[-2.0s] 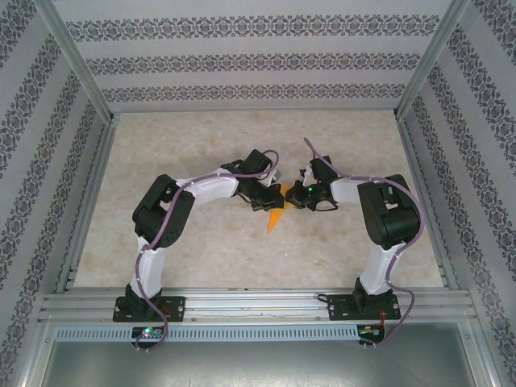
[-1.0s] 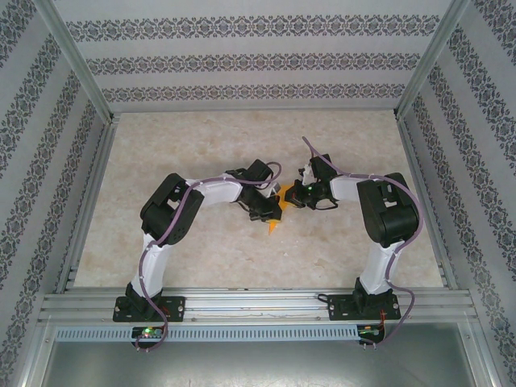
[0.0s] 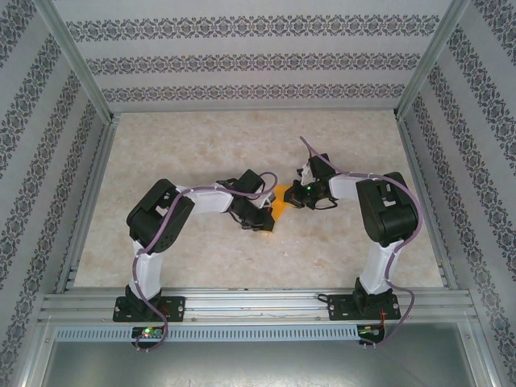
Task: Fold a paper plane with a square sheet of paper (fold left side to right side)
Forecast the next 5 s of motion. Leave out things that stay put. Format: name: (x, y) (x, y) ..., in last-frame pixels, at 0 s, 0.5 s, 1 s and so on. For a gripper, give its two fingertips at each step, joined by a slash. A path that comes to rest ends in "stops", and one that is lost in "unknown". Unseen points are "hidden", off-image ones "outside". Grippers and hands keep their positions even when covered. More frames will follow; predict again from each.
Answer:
robot's left gripper: (272, 232)/(272, 232) (269, 236)/(269, 236) (263, 242)/(263, 242) (260, 221)/(261, 221) (223, 192)/(239, 193) (191, 189)/(220, 190) (187, 191)/(216, 192) (187, 193)/(216, 194) stops
robot's right gripper: (285, 202)/(285, 202) (285, 202)/(285, 202) (284, 202)/(284, 202) (283, 200)/(284, 201) (278, 183)/(290, 186) (287, 189)/(312, 189) (283, 197)/(312, 196) (267, 203)/(290, 200) (272, 202)/(288, 201) (275, 203)/(287, 203) (279, 205)/(284, 205)

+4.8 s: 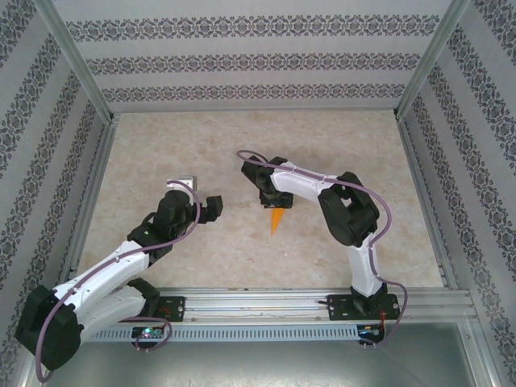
orange paper plane: (279, 204) (280, 202) (285, 180) (274, 184) (272, 188) (270, 193) stops
robot's left gripper: (189, 196)/(217, 197) (188, 194)/(216, 195) (183, 190)/(211, 188) (183, 192)/(207, 185) (187, 196)/(211, 188) (189, 197)/(212, 189) (190, 196)/(213, 188) (188, 194)/(211, 186) (196, 190)/(218, 185) stops
robot's right gripper: (276, 204)/(286, 204) (284, 203)/(284, 203) (293, 181)/(293, 181) (280, 185)/(280, 185) (273, 192)/(274, 192) (273, 193)/(276, 194) (275, 193)/(281, 196) (278, 189)/(290, 192) (269, 199)/(281, 201) (267, 200)/(276, 202) (267, 202)/(273, 203)

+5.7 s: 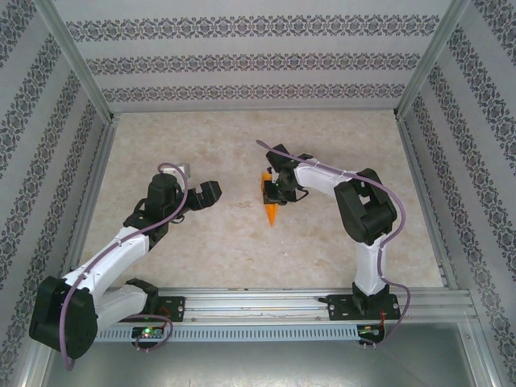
orange paper plane: (270, 195) (266, 196) (264, 198) (263, 197) (262, 194) (262, 191) (261, 178) (263, 162) (267, 165) stops
robot's right gripper: (268, 203)/(271, 204) (267, 205)/(271, 205) (264, 205)/(268, 206) (262, 205)/(266, 205) (260, 207)/(264, 207) (261, 207)/(263, 207) (262, 181)/(262, 181) (265, 169)/(265, 169) (268, 174)/(268, 174) (265, 176)/(270, 176) (262, 176)/(272, 176)

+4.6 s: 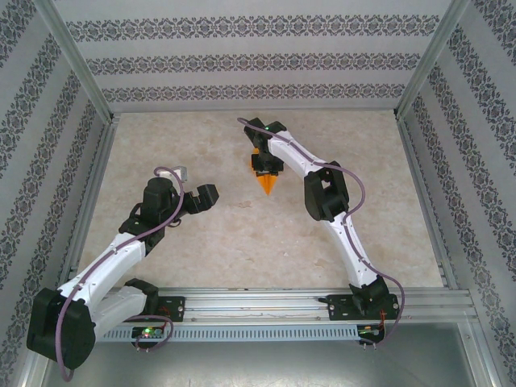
robot's left gripper: (193, 194)/(216, 189) (193, 193)/(216, 189) (192, 194)/(215, 190) (192, 194)/(215, 190) (190, 191)/(213, 187) (178, 189)/(201, 182) (170, 190)/(194, 181) (171, 193)/(195, 183) (169, 192)/(193, 182) (164, 191)/(189, 181) (140, 185)/(169, 178)
robot's right gripper: (264, 176)/(270, 176) (262, 176)/(272, 176) (262, 173)/(272, 173) (262, 172)/(272, 172) (262, 170)/(277, 169) (282, 183)/(304, 180) (317, 192)/(348, 190) (344, 192)/(375, 195) (337, 183)/(365, 186) (332, 177)/(359, 177) (333, 173)/(360, 173)

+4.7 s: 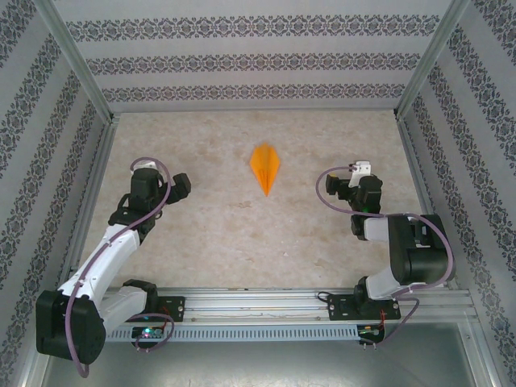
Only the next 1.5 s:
robot's left gripper: (156, 188)/(183, 179) (135, 186)/(165, 180) (151, 181)/(179, 181) (155, 189)/(182, 190)

